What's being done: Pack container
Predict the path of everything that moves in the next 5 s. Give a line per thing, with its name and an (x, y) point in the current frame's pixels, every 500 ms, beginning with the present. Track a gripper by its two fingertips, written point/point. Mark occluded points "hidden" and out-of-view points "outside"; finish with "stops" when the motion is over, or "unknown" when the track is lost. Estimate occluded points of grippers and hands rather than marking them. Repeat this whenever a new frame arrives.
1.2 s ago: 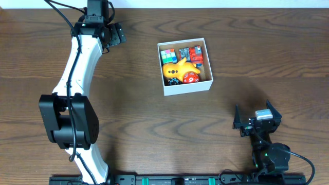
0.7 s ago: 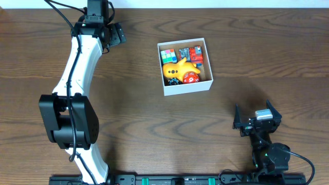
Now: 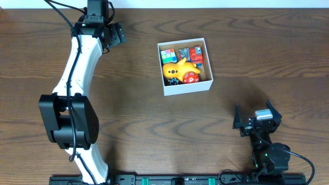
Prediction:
robot's left gripper: (94, 42)/(118, 35) (94, 41)/(118, 34) (84, 44)/(111, 38) (49, 76)/(85, 65) (30, 106)/(69, 93) (59, 100)/(90, 90) (72, 103)/(99, 95) (80, 105)/(106, 99) (85, 106)/(110, 101) stops

